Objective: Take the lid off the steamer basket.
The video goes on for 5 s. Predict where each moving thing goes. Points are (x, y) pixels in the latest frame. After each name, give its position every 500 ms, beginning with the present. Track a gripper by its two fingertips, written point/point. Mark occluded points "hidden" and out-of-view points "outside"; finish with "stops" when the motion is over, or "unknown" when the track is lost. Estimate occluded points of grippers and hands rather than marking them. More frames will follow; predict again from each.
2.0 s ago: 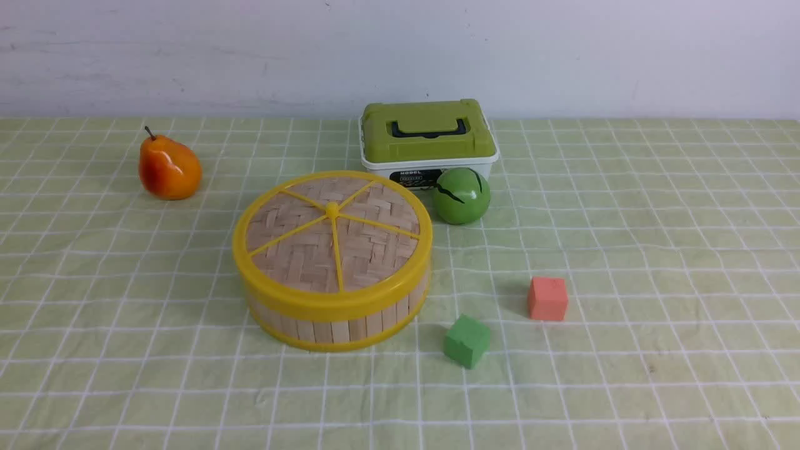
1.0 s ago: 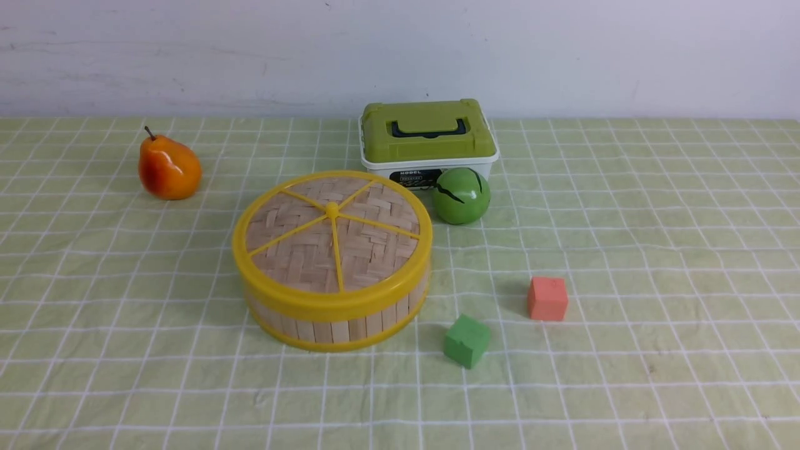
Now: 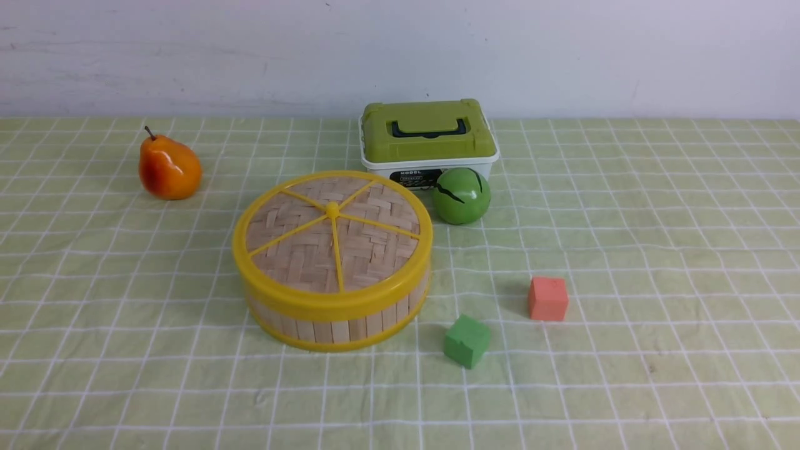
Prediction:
yellow-rimmed woven steamer lid: (332, 241) (332, 241) (332, 241) (332, 241) (332, 241) (332, 241) (332, 241) (332, 241) (332, 241) (279, 199) (81, 179)
robot's left gripper: outside outside outside (13, 98)/(13, 98) (247, 168)/(248, 168) (319, 184)/(349, 183) (336, 197)/(366, 197) (337, 202)/(356, 202) (339, 205)/(350, 205) (295, 100)/(308, 100) (74, 126)/(89, 125)

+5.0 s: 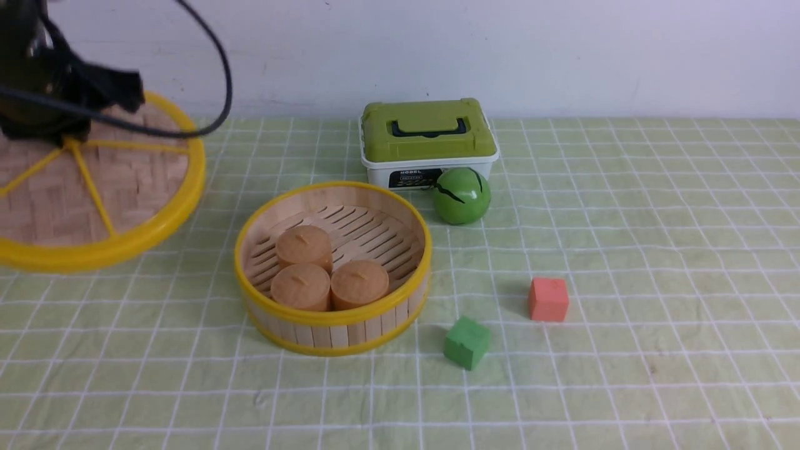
yellow-rimmed woven steamer lid: (81, 179) (115, 285) (126, 299) stops
robot's left gripper: (74, 126)/(89, 125) (114, 245)/(127, 241) (47, 141)/(65, 136) outside outside outside outside outside stops

